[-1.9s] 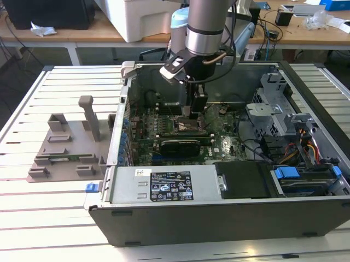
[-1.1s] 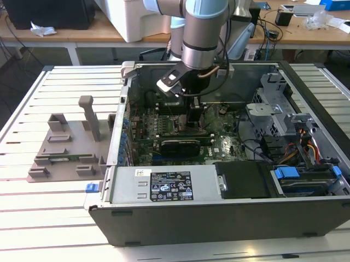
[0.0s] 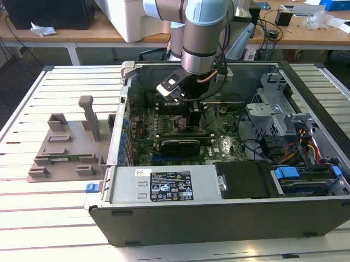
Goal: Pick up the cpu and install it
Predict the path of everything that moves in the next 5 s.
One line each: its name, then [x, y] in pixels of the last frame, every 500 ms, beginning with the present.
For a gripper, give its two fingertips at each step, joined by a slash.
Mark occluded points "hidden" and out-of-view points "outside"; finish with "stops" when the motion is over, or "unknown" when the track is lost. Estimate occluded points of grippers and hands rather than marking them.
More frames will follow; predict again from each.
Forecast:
gripper: [188, 130]/[186, 119] [188, 131]/[186, 117] [189, 129]/[186, 115] [188, 126]/[186, 115] [186, 124]/[185, 118] [186, 122]/[186, 122] [186, 123]/[186, 123] [188, 124]/[187, 124] [190, 121]/[190, 121] [191, 116]/[191, 116] [191, 112]/[191, 112]

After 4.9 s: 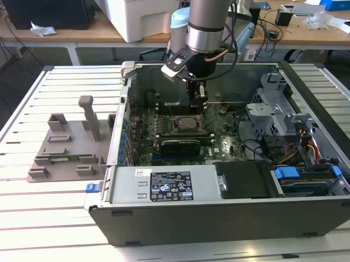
gripper: [191, 112]/[191, 112] [192, 109]/[192, 108] [192, 105]/[192, 105] [192, 103]/[192, 103] [193, 99]/[193, 99] [193, 95]/[193, 95] [193, 95]/[193, 95] [193, 95]/[193, 95] [200, 95]/[200, 95] [212, 95]/[212, 95] [217, 95]/[217, 95]

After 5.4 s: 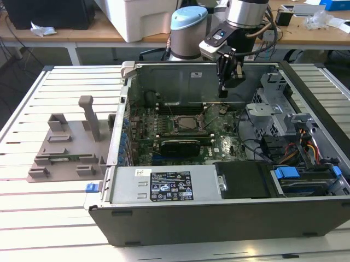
metal CPU socket cover: [211, 115] [211, 115] [211, 115] [210, 115] [209, 114] [206, 114] [204, 113] [203, 113] [202, 113] [200, 113] [197, 116]
gripper: [221, 97]/[221, 96] [222, 101]/[222, 100] [224, 103]/[224, 103] [222, 108]/[222, 108] [218, 110]/[218, 110] [215, 110]/[215, 110] [213, 110]/[213, 110] [210, 110]/[210, 110] [209, 111]/[209, 110] [206, 111]/[206, 111] [203, 111]/[203, 111]

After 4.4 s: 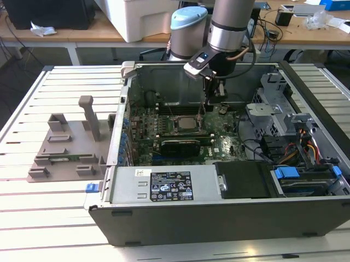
metal CPU socket cover: [201, 112] [197, 115] [193, 118] [189, 121] [187, 123] stops
gripper: [207, 111]/[207, 111] [204, 111]/[204, 111] [201, 111]/[201, 111] [199, 111]/[199, 111] [197, 112]/[197, 112] [196, 112]/[196, 112] [195, 113]/[195, 113] [195, 113]/[194, 113] [193, 115]/[193, 115] [186, 118]/[186, 118] [180, 120]/[180, 120]

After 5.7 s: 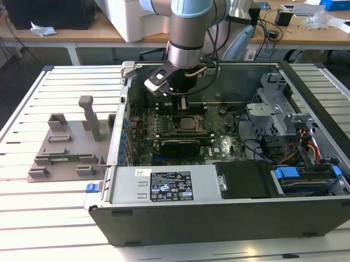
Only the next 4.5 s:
gripper: [176, 121]/[176, 121] [174, 122]/[174, 122] [177, 122]/[177, 122] [184, 122]/[184, 122] [186, 121]/[186, 121] [179, 121]/[179, 121] [174, 122]/[174, 122] [175, 122]/[175, 122] [182, 122]/[182, 122] [186, 121]/[186, 121]

